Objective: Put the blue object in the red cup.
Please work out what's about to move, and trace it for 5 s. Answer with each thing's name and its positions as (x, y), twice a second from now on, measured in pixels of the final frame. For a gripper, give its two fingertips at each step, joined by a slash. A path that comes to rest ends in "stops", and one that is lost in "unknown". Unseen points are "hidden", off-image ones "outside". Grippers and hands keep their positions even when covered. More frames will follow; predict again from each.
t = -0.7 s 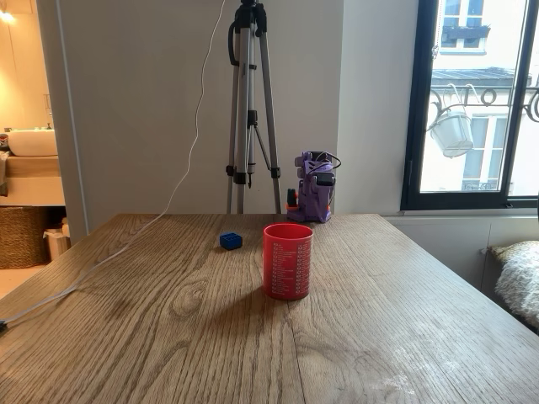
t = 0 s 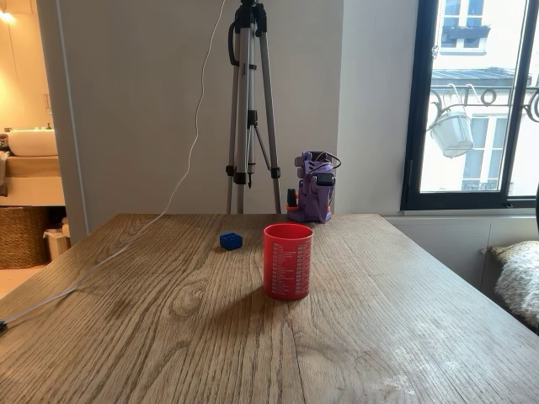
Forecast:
blue block: (231, 241) (231, 241) (231, 241) (231, 241) (231, 241) (231, 241) (231, 241) (231, 241) (231, 241) (231, 241) (252, 213)
purple robot gripper: (323, 221)/(320, 219) (312, 223)/(311, 220) (294, 204)/(294, 201) (272, 189)/(274, 187) (255, 204)/(258, 204) (237, 218)/(242, 220) (236, 221)/(240, 222) (232, 225)/(239, 226) (223, 235)/(241, 234) (213, 246)/(243, 242) (240, 217)/(260, 217)

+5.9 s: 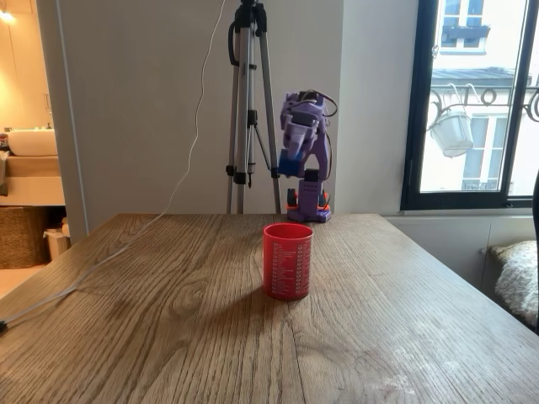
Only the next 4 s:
blue block: (291, 163) (295, 186) hidden hidden hidden hidden hidden hidden hidden
purple robot gripper: (287, 164)/(291, 173) (292, 185)/(295, 194) (287, 202)/(293, 206) (277, 215)/(286, 211) (275, 202)/(284, 195) (285, 150)/(290, 149) (314, 136)/(313, 138) (320, 174)/(318, 174) (319, 222)/(318, 220)

